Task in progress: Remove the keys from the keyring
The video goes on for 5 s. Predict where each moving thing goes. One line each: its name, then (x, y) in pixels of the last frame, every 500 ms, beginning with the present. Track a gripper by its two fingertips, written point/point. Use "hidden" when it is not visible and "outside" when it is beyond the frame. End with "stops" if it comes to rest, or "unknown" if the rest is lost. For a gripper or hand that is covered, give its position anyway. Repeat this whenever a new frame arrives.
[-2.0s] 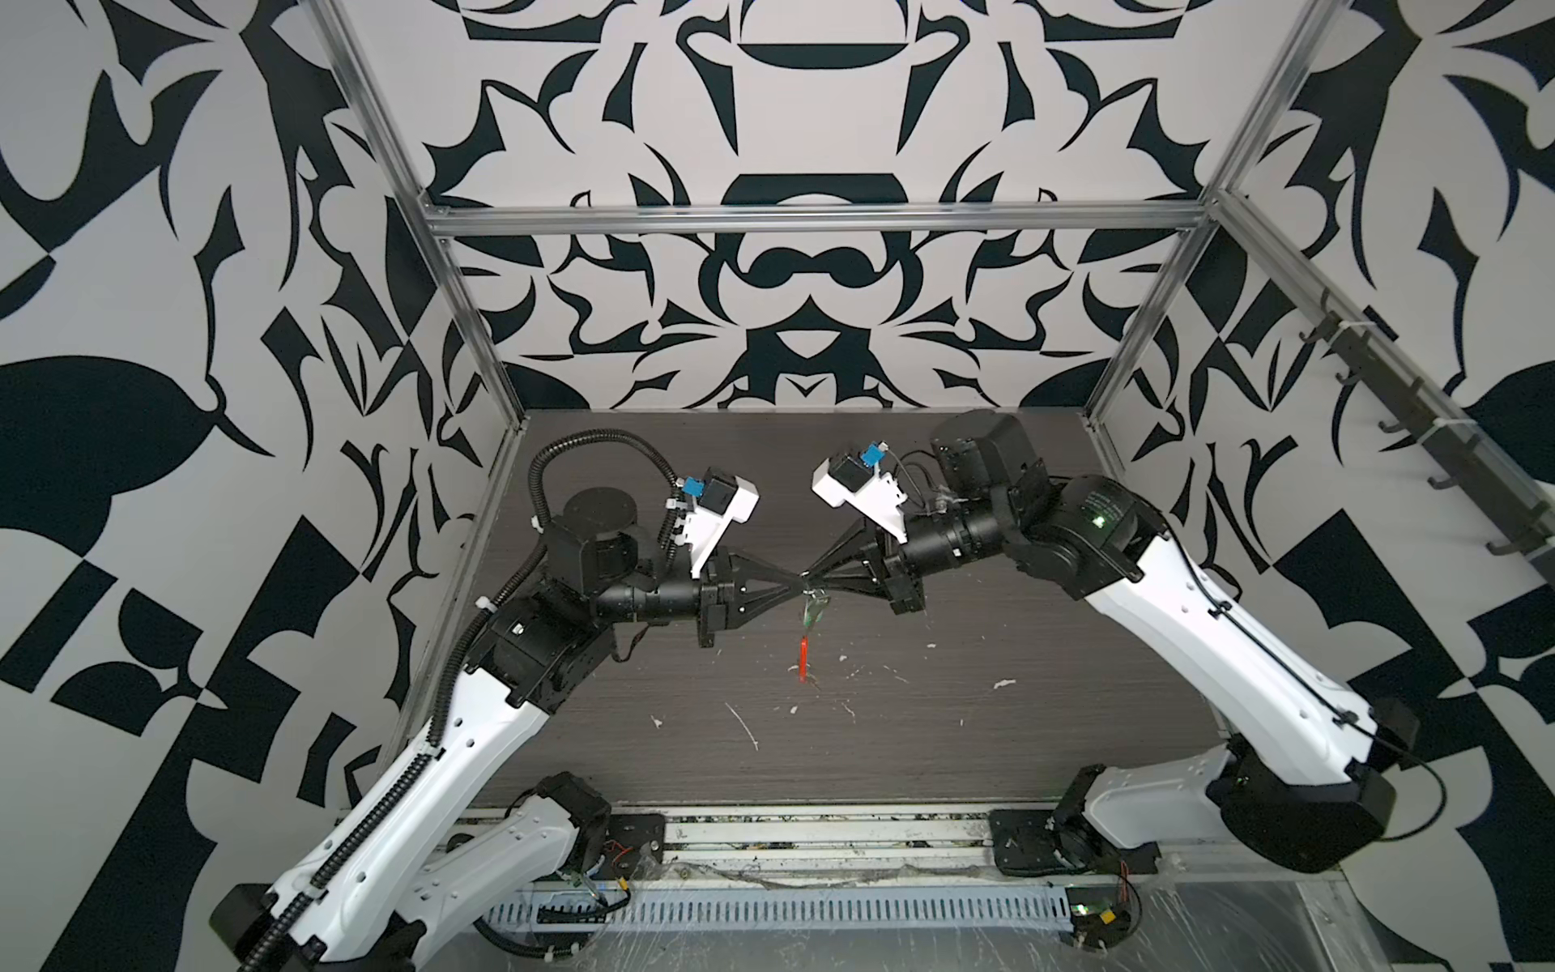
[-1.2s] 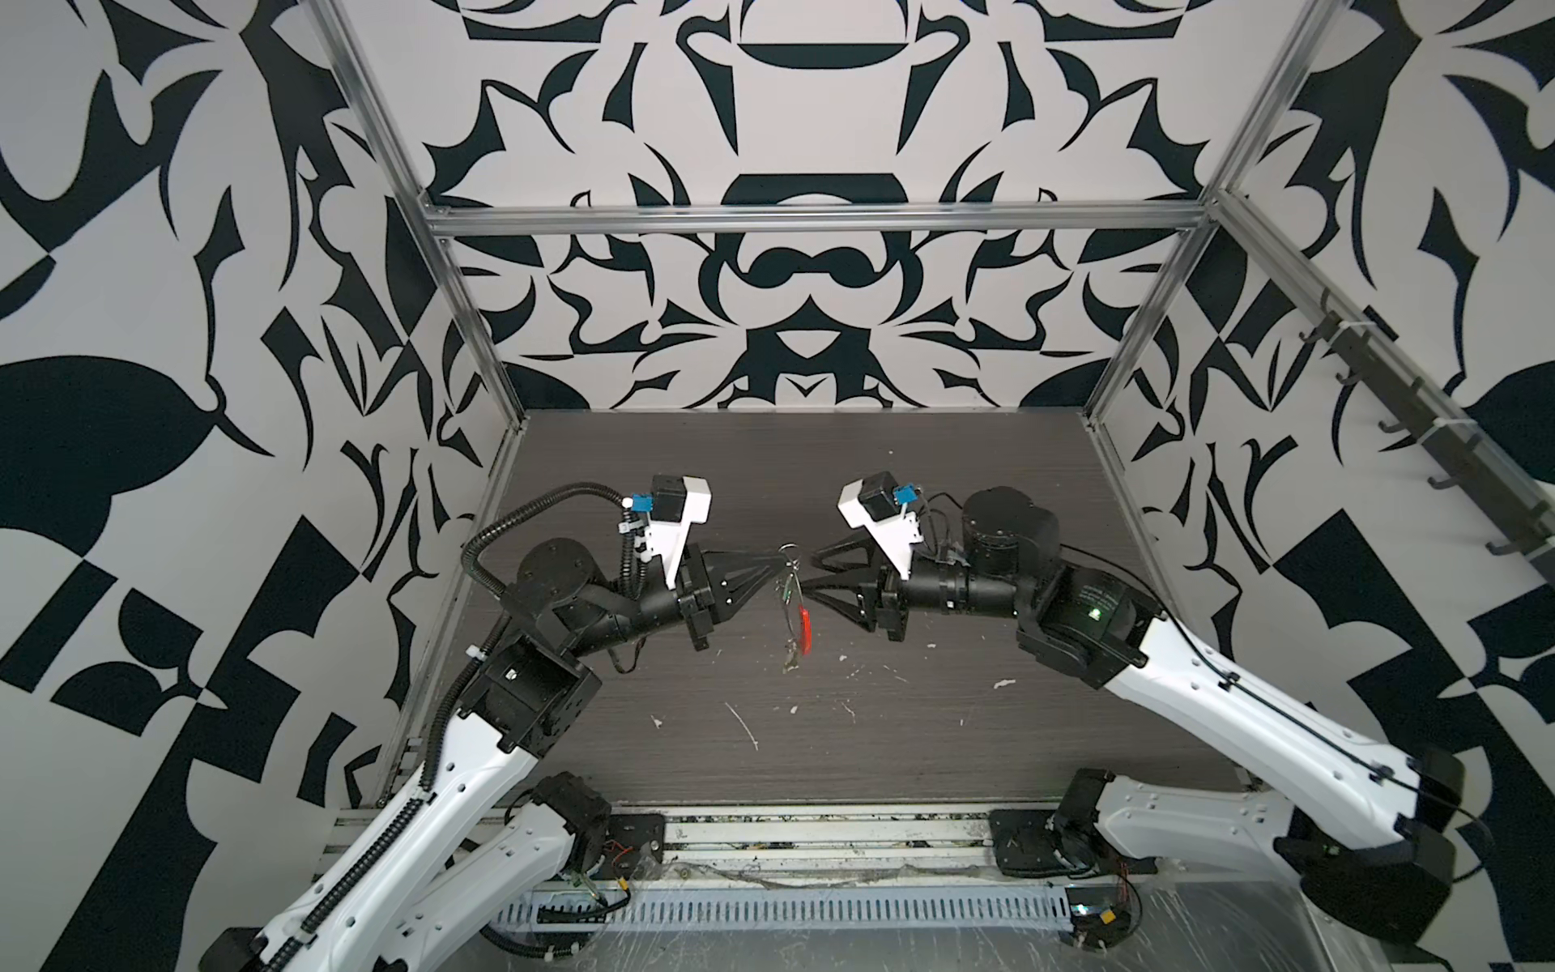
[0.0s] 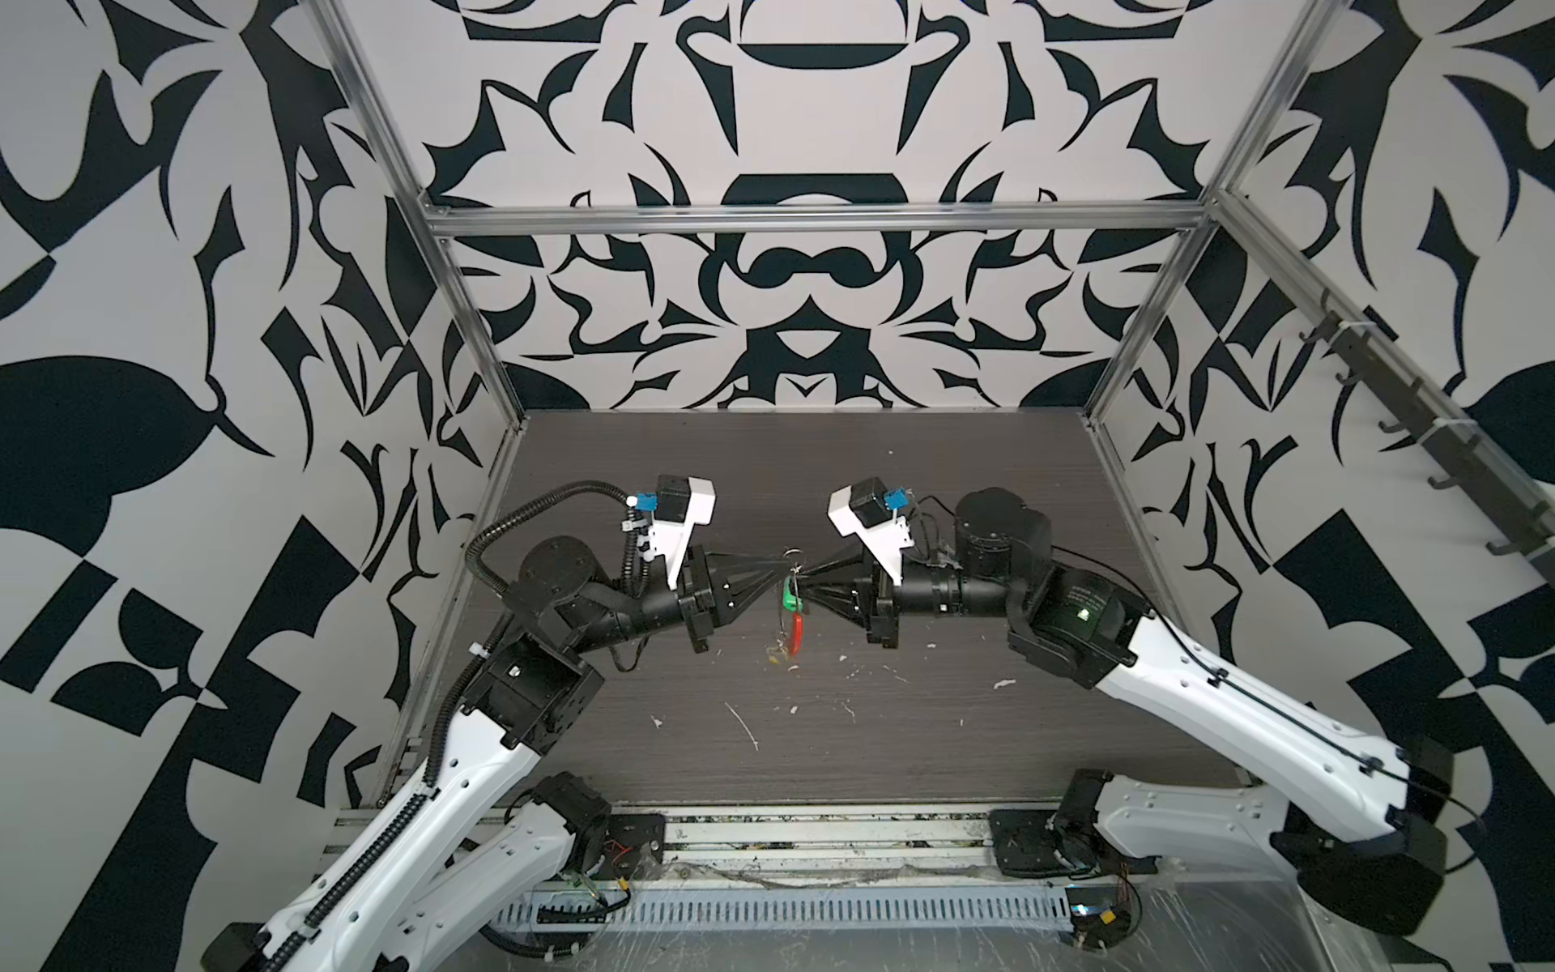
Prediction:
yellow-capped key: (780, 654) (790, 659) (797, 671) (793, 691) (768, 664) (785, 660) (789, 666) (780, 669) (772, 672) (768, 678) (780, 677)
robot's right gripper: (791, 588)/(792, 582) (799, 589)/(799, 588) (809, 582)/(809, 581) (810, 588)/(810, 587) (789, 596)/(789, 595) (813, 595)/(818, 568) (784, 563)/(789, 537) (783, 565)/(785, 537) (777, 562)/(777, 553) (775, 558)/(775, 557) (796, 583)/(796, 583)

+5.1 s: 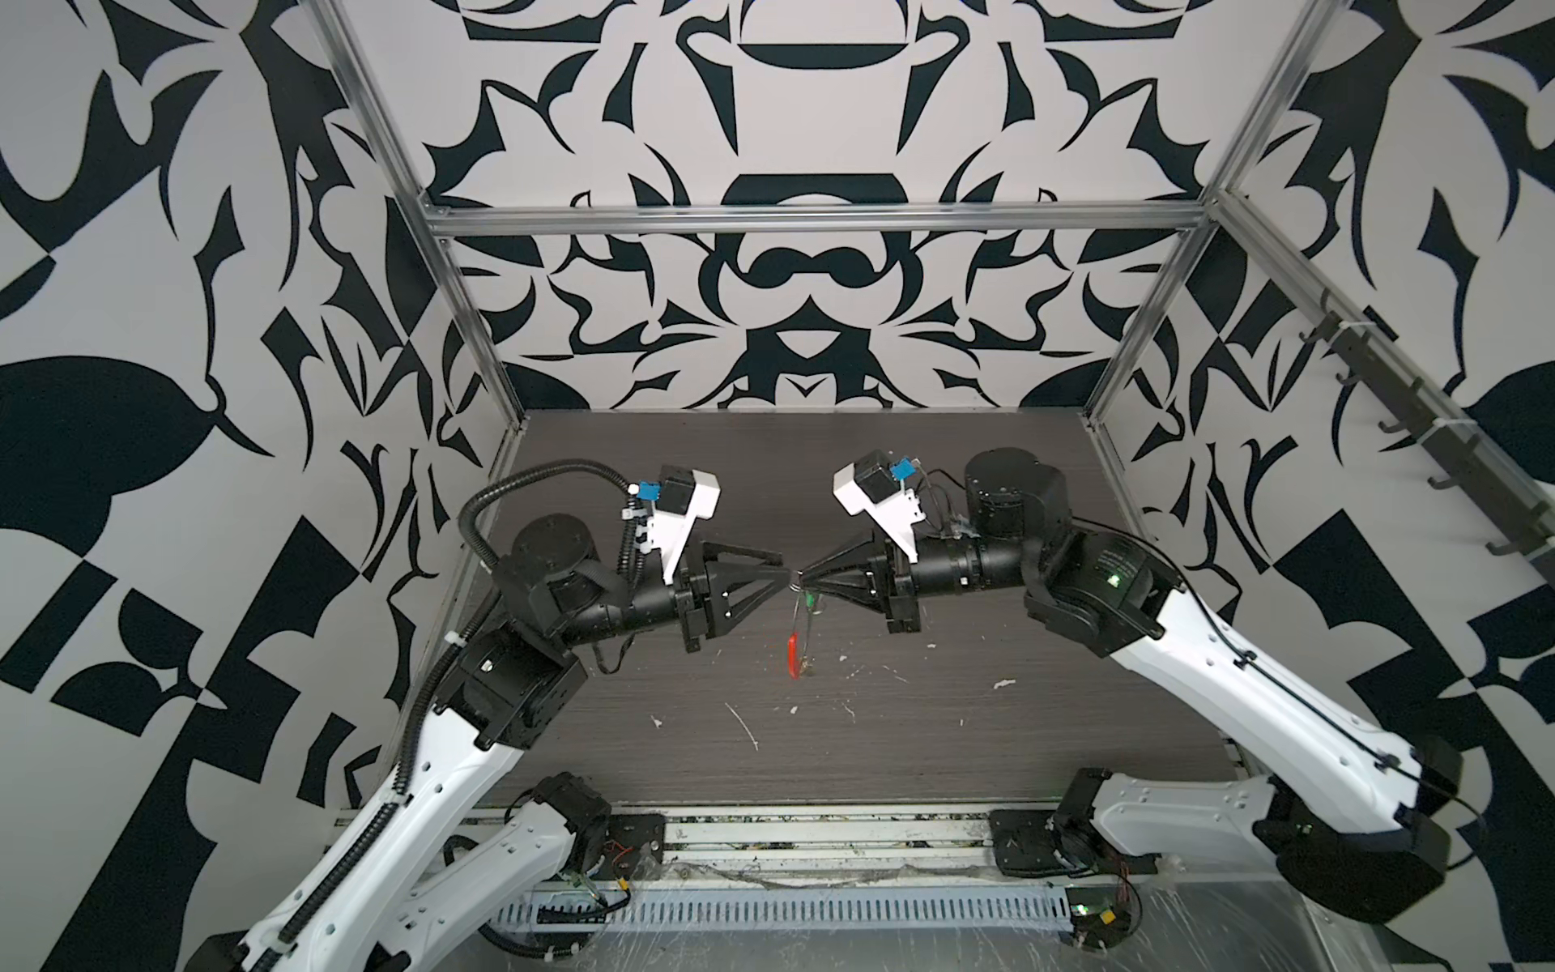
metal keyring with red sleeve: (797, 625) (800, 635) (800, 630) (787, 617) (792, 620) (785, 615) (765, 611) (746, 607) (775, 620) (780, 605) (757, 615)
green-capped key: (809, 607) (809, 609) (802, 610) (785, 598) (792, 595) (790, 593) (780, 599) (770, 605) (812, 581) (777, 586) (774, 591)
yellow-capped key: (792, 673) (792, 689) (797, 676) (790, 668) (799, 673) (787, 661) (732, 659) (678, 656) (799, 673) (770, 649) (751, 672)
robot's right gripper: (802, 580)/(802, 579) (804, 588)/(804, 588) (800, 584)/(802, 572) (807, 586)/(815, 556) (794, 598)/(798, 567) (793, 592)/(794, 580) (794, 586)/(794, 585) (774, 601)/(774, 600) (793, 614)/(798, 586) (786, 571)/(792, 542) (770, 574)/(772, 558)

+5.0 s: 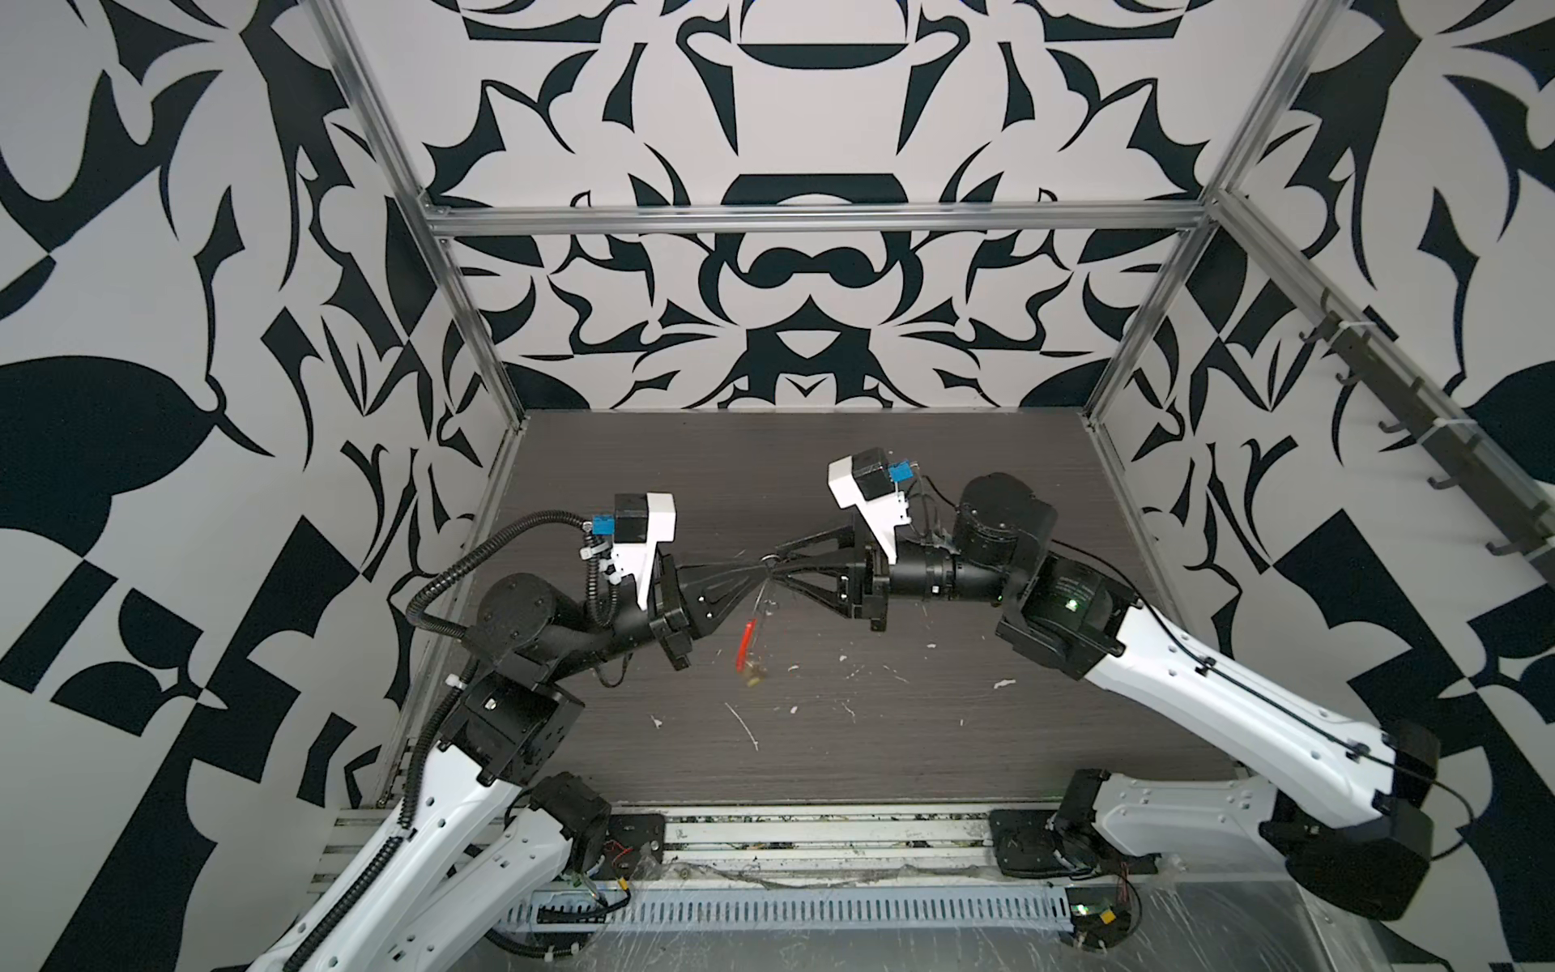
metal keyring with red sleeve: (756, 615) (774, 620) (794, 622) (795, 640) (802, 649) (801, 652) (795, 638) (788, 627) stops
green-capped key: (770, 590) (805, 599) (826, 606) (836, 623) (841, 632) (835, 629) (805, 612) (794, 598) stops
yellow-capped key: (753, 671) (764, 679) (813, 670) (780, 693) (797, 681) (798, 701) (788, 678) (783, 672) (785, 684) (782, 670) (773, 676)
robot's left gripper: (768, 568)/(768, 569) (767, 567)/(767, 568) (764, 565)/(771, 583) (792, 587)/(796, 599) (797, 599)/(799, 606) (798, 601)/(798, 602) (788, 595)/(788, 596) (779, 579)/(779, 580) stops
robot's right gripper: (770, 575)/(773, 557) (770, 571)/(770, 570) (796, 577)/(796, 576) (798, 600)/(798, 599) (801, 606)/(801, 605) (799, 607)/(799, 607) (797, 601)/(799, 576) (798, 606)/(802, 575) (789, 597)/(792, 577) (788, 588)/(788, 587) (784, 600)/(785, 598)

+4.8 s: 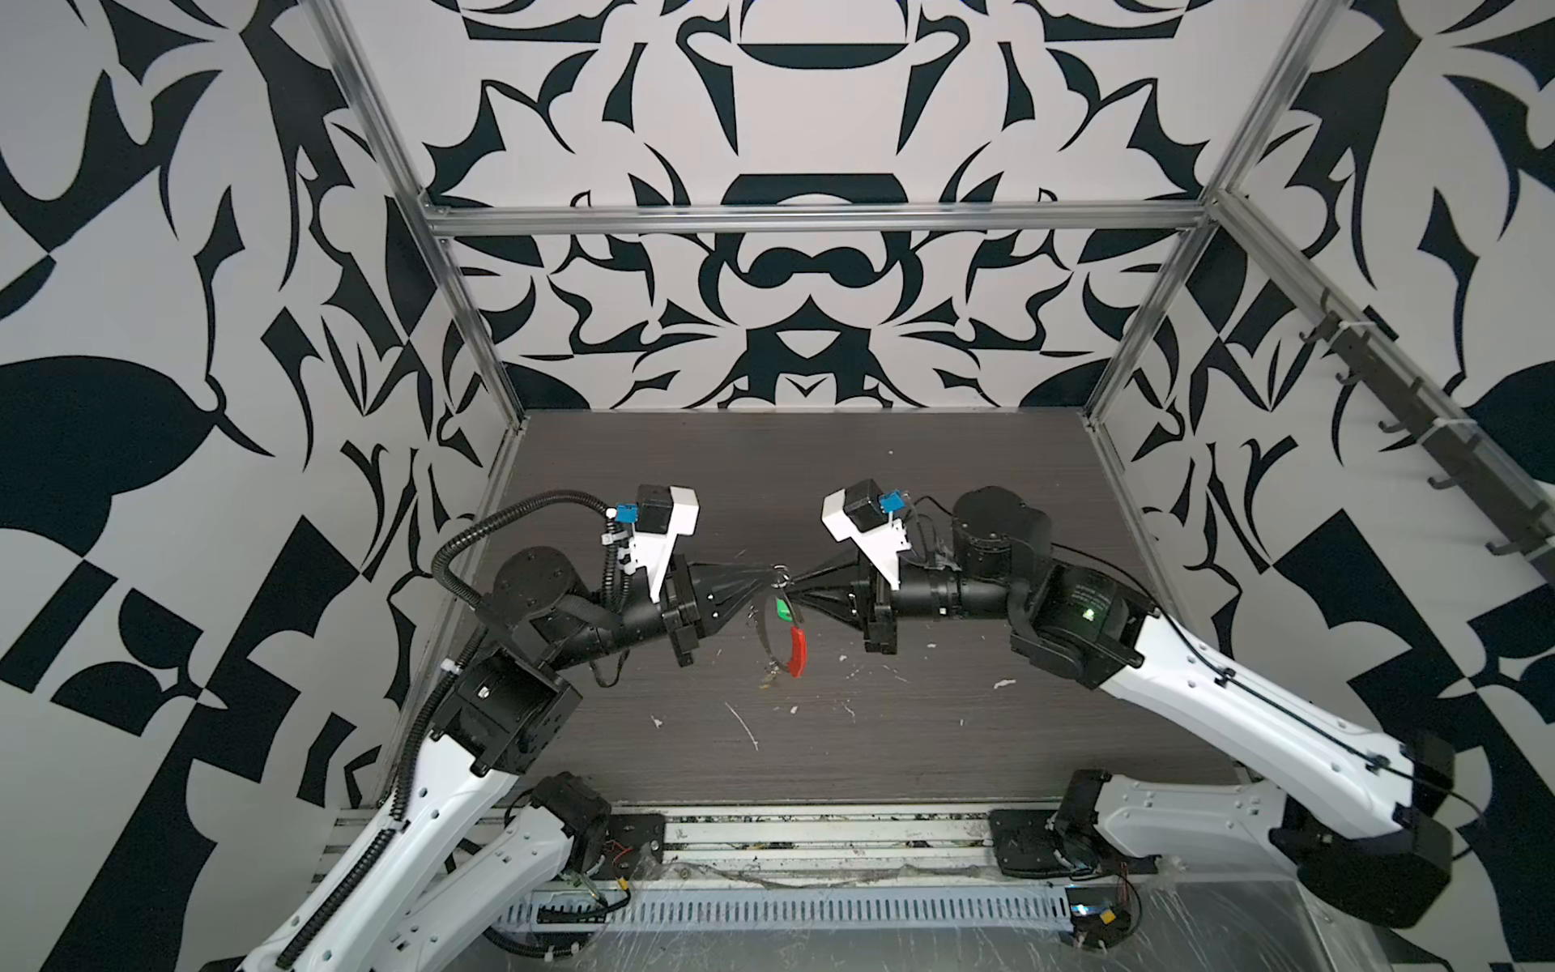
robot's left gripper: (774, 572)/(775, 573) (776, 576)/(776, 577) (775, 579)/(776, 580) (773, 581)/(773, 583) (771, 580)/(771, 581) (773, 569)/(781, 595) (799, 590)/(801, 598) stops
robot's right gripper: (785, 594)/(786, 592) (777, 609)/(778, 607) (794, 624)/(799, 597) (782, 588)/(787, 565) (777, 592)/(777, 591) (805, 574)/(805, 573) (807, 595)/(807, 594) (807, 598)/(807, 597) (823, 582)/(833, 553) (808, 613)/(813, 578) (797, 616)/(800, 587)

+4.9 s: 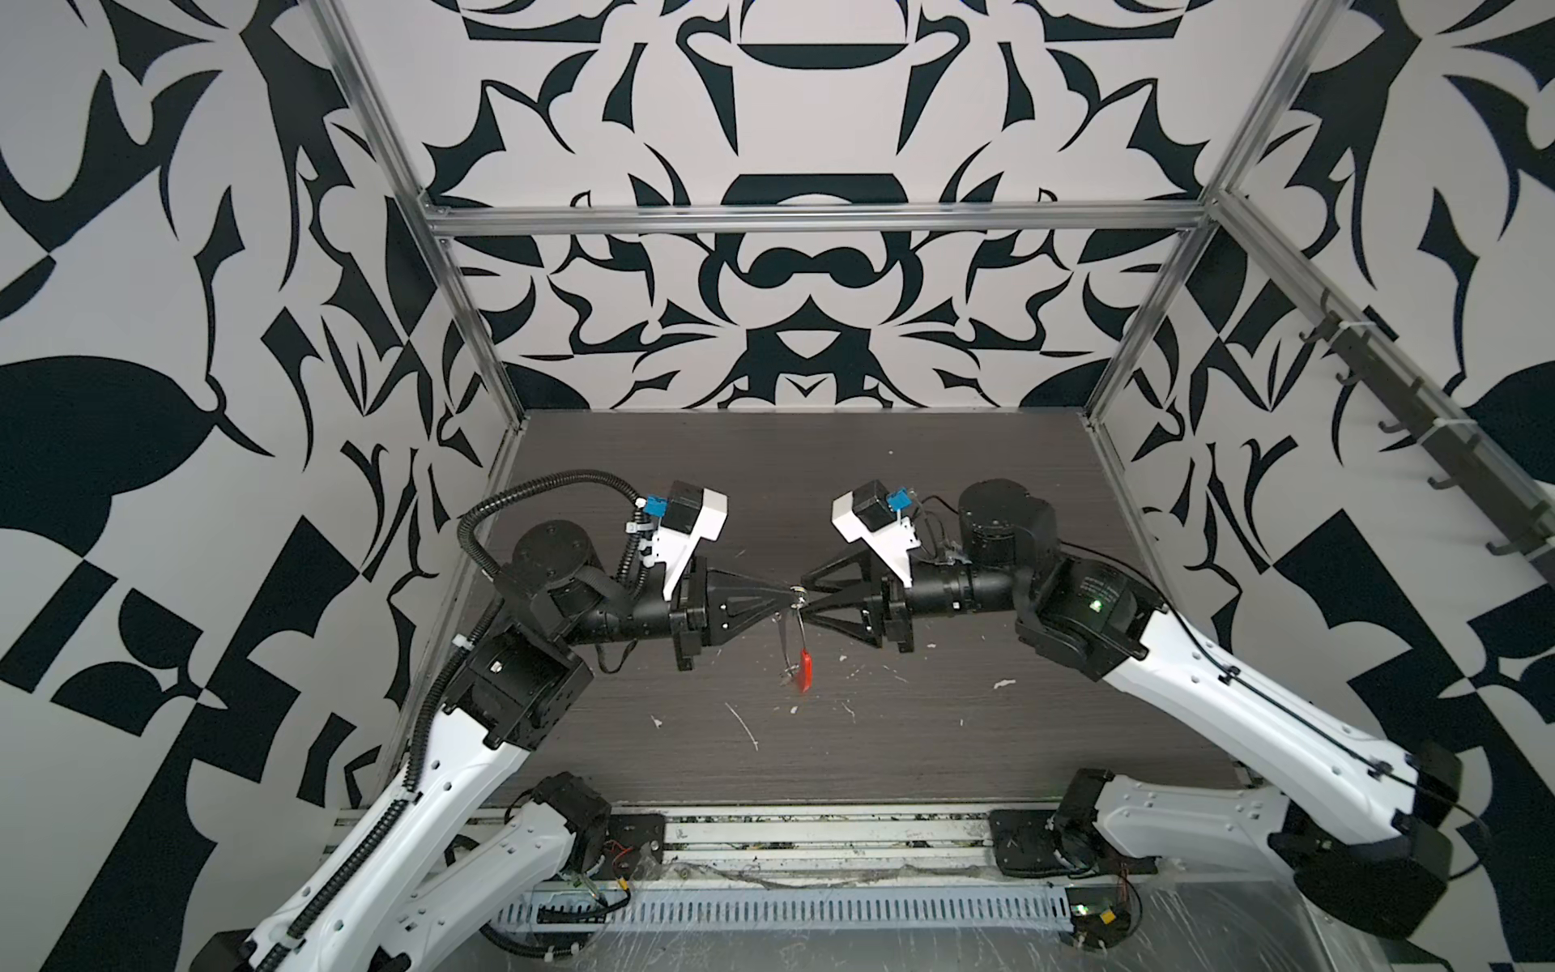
yellow-capped key: (799, 680) (803, 683) (806, 685) (794, 686) (790, 676) (736, 680) (791, 677) (793, 668) (759, 687) (766, 690) (790, 684)
robot's right gripper: (799, 613)/(802, 585) (794, 624)/(796, 596) (799, 608)/(800, 601) (801, 603)/(802, 600) (788, 613)/(788, 610) (781, 615)/(782, 613) (818, 604)/(825, 568) (785, 588)/(787, 569) (785, 583)/(785, 582) (806, 604)/(806, 604) (810, 611)/(810, 611)

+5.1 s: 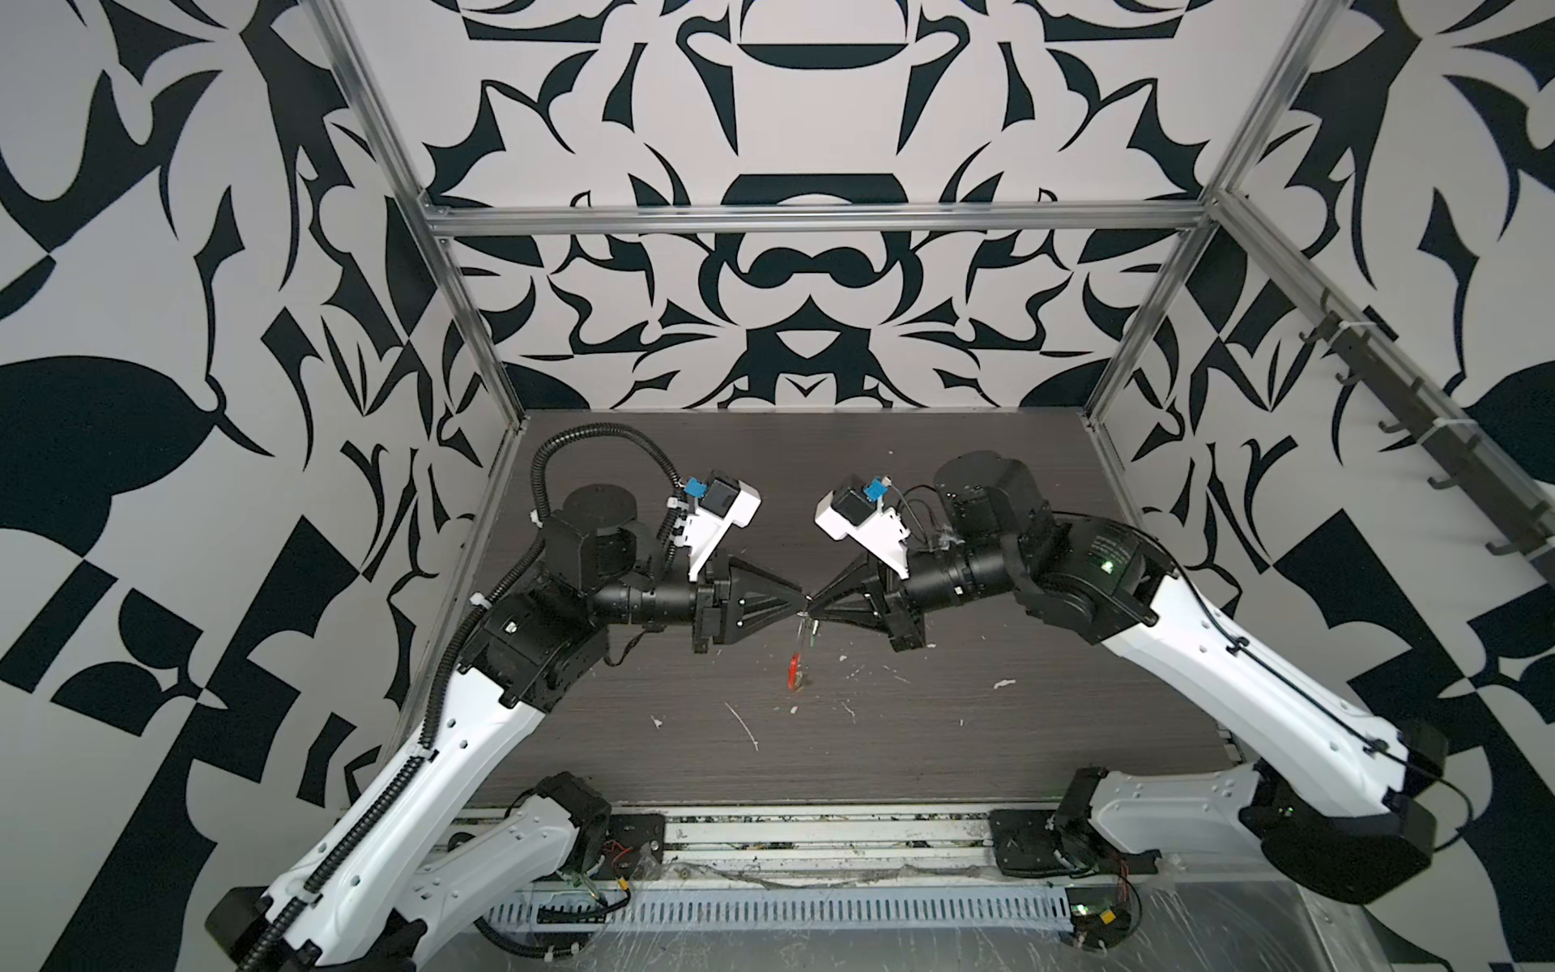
metal keyring with red sleeve: (799, 642) (804, 647) (799, 644) (786, 642) (780, 634) (790, 632) (765, 629) (769, 633) stops
green-capped key: (812, 625) (808, 631) (803, 625) (795, 615) (790, 605) (790, 600) (777, 605) (775, 609) (773, 614) stops
yellow-capped key: (794, 683) (804, 692) (793, 683) (777, 693) (763, 685) (804, 685) (773, 678) (772, 682) (770, 687) (759, 694) (746, 701)
robot's left gripper: (800, 593)/(805, 604) (802, 596)/(806, 605) (802, 595)/(803, 596) (791, 584)/(791, 585) (790, 581)/(791, 582) (785, 575)/(785, 576) (781, 573)/(781, 574) (775, 581)/(775, 582) stops
robot's right gripper: (810, 611)/(811, 611) (805, 607)/(805, 606) (801, 611)/(805, 593) (815, 609)/(823, 575) (789, 614)/(793, 589) (785, 614)/(787, 596) (769, 621)/(772, 603) (794, 615)/(799, 587) (773, 603)/(774, 591) (772, 601)/(772, 597) (767, 608)/(767, 605)

